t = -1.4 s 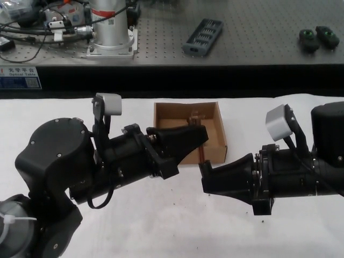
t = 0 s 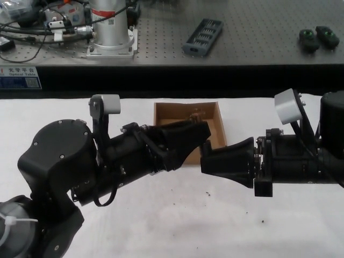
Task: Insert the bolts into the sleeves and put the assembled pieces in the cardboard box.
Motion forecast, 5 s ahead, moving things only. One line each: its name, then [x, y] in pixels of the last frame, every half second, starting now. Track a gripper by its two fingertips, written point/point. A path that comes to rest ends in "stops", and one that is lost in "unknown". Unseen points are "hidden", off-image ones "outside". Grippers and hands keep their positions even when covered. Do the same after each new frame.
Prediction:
copper bolt: [201, 135] [208, 159] [210, 131] [198, 111] [205, 121] [211, 132] [209, 134] [204, 134] stops
black sleeve: [206, 151] [207, 150] [210, 123] [197, 105] [205, 117] [212, 128] [209, 130] [203, 130] stops
robot's left gripper: [190, 132]/[201, 133] [172, 123]/[185, 125] [174, 119]/[181, 119] [153, 173]/[163, 172] [149, 138]/[157, 138] [149, 137]/[156, 137] [149, 143]/[156, 142] [146, 168]/[147, 167] [107, 184]/[108, 184] [95, 189]/[97, 189] [95, 189]/[97, 189]
robot's right gripper: [206, 162]/[208, 159] [207, 161]/[209, 159] [210, 133]/[212, 132] [197, 113]/[200, 113] [205, 114]/[209, 115] [200, 122]/[211, 125] [227, 116]/[230, 117] [245, 165]/[246, 165] [266, 149]/[267, 148] [269, 194]/[270, 193] [269, 194]/[270, 194]

